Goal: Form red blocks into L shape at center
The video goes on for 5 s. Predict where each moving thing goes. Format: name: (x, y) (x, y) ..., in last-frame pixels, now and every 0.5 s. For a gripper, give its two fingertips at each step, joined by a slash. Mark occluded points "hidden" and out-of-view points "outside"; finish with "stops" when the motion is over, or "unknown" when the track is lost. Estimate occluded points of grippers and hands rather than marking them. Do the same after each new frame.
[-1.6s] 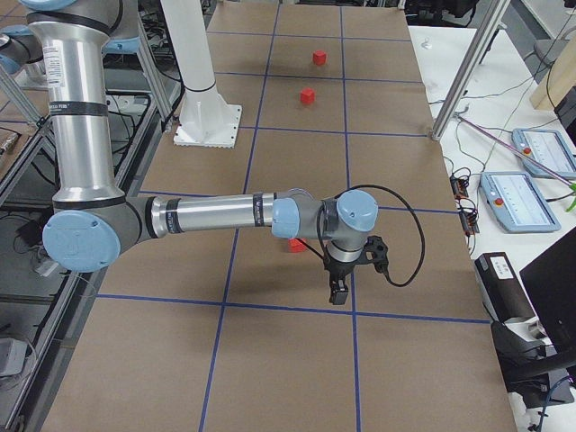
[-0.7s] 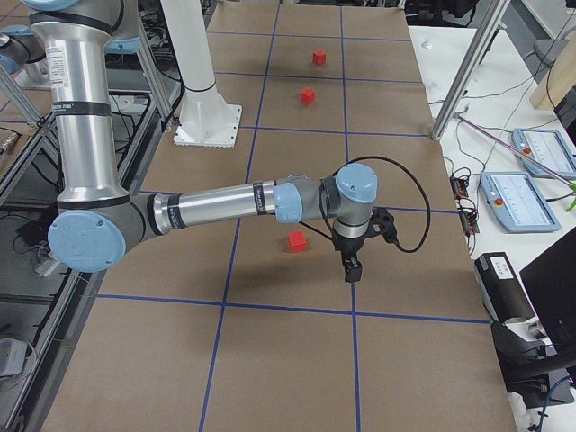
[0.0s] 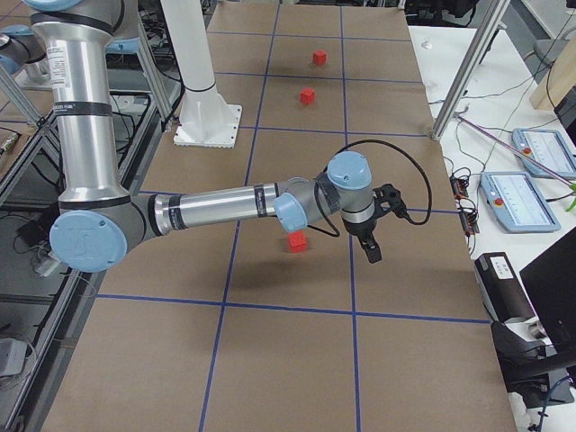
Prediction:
red cube block: (297, 242) (297, 242) (297, 242) (297, 242) (297, 242) (297, 242) (296, 242) (296, 242) (305, 228) (313, 212) (318, 168)
robot's right gripper: (358, 232)/(372, 258) (347, 210)/(359, 235) (324, 210)/(332, 233) (303, 220)/(309, 243) (297, 218)/(302, 240) (295, 223)/(301, 245) (294, 227)/(300, 248) (293, 230)/(299, 250) (295, 230)/(299, 243) (311, 206)/(315, 218) (324, 162)/(326, 172)

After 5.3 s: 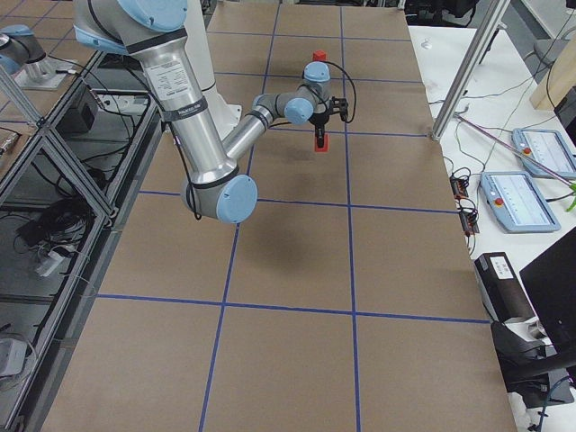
red cube block: (321, 143) (310, 133) (299, 122) stops
robot's left gripper: outside outside outside outside outside outside outside (343, 8)/(336, 14) (333, 40)/(327, 46) (321, 68)/(314, 75) (314, 80)/(307, 88)
robot's right gripper: (320, 138)/(321, 148) (306, 113)/(305, 121) (297, 115)/(296, 123) (296, 119)/(296, 126) (296, 119)/(295, 127) (296, 116)/(295, 128) (303, 111)/(302, 124) (327, 119)/(328, 134) (343, 146)/(349, 163) (345, 178)/(354, 198) (344, 187)/(354, 207)

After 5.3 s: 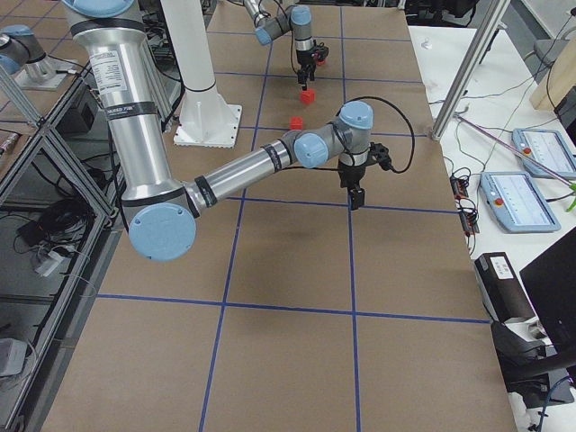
red cube block: (307, 95) (307, 95) (306, 95) (308, 99) (310, 104) (313, 113) (313, 121) (308, 124) stops
robot's left gripper: (312, 85)/(305, 94) (313, 90)/(305, 99) (310, 94)/(304, 102) (307, 94)/(303, 100) (311, 102)/(309, 109) (316, 112)/(315, 119) (311, 119)/(311, 126) (307, 121)/(307, 129) stops

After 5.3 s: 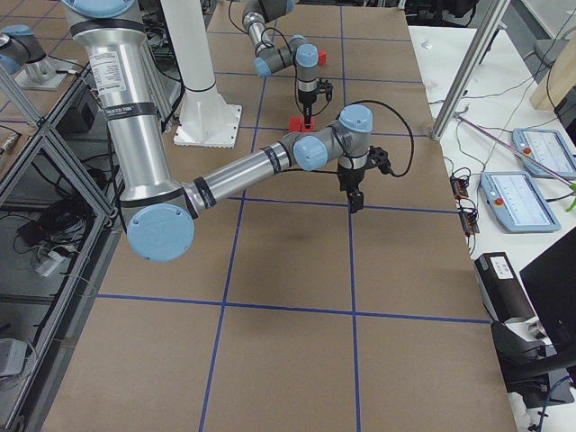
robot's left gripper: (307, 123)/(307, 131) (307, 123)/(306, 131) (306, 124)/(306, 131) (305, 125)/(305, 132) (305, 124)/(305, 133) (306, 123)/(305, 132) (307, 119)/(307, 132) (314, 108)/(312, 120) (317, 92)/(313, 102) (321, 87)/(317, 97) (329, 80)/(324, 90)
robot's right gripper: (343, 191)/(353, 212) (343, 191)/(353, 212) (343, 191)/(353, 212) (343, 191)/(353, 211) (343, 191)/(353, 212) (343, 191)/(353, 211) (344, 191)/(353, 211) (344, 191)/(353, 211) (345, 188)/(355, 209) (354, 187)/(364, 207) (356, 185)/(367, 205)

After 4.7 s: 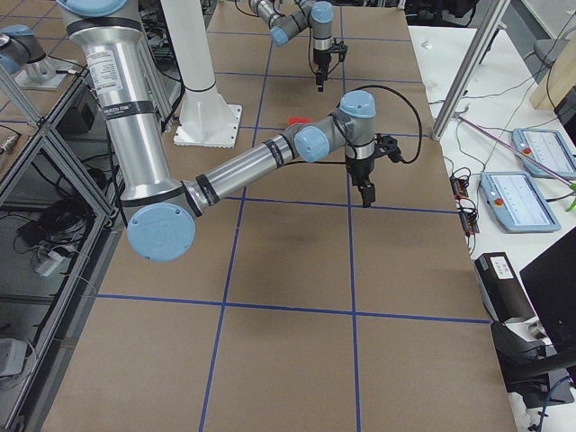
robot's left gripper: (324, 84)/(320, 95) (331, 77)/(325, 87) (328, 70)/(321, 80) (328, 53)/(320, 62) (324, 44)/(316, 52) (325, 39)/(319, 47) (327, 41)/(321, 49) (329, 43)/(319, 50) (329, 48)/(316, 54) (326, 51)/(313, 57) (323, 55)/(311, 61)

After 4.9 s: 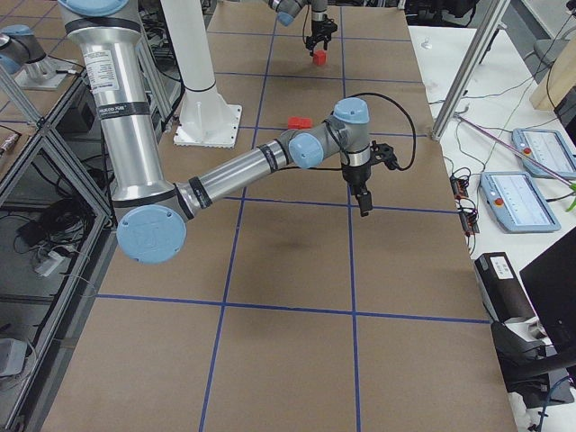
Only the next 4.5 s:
red cube block: (320, 58) (319, 58) (316, 59) (319, 62) (326, 67) (329, 76) (320, 91) (321, 102) (315, 106) (308, 109)
robot's left gripper: (324, 54)/(311, 60) (321, 58)/(310, 63) (319, 61)/(311, 64) (319, 66)/(311, 67) (329, 70)/(320, 71) (332, 79)/(323, 81) (324, 95)/(313, 96) (326, 106)/(315, 106) (320, 111)/(309, 111) (314, 113)/(302, 112)

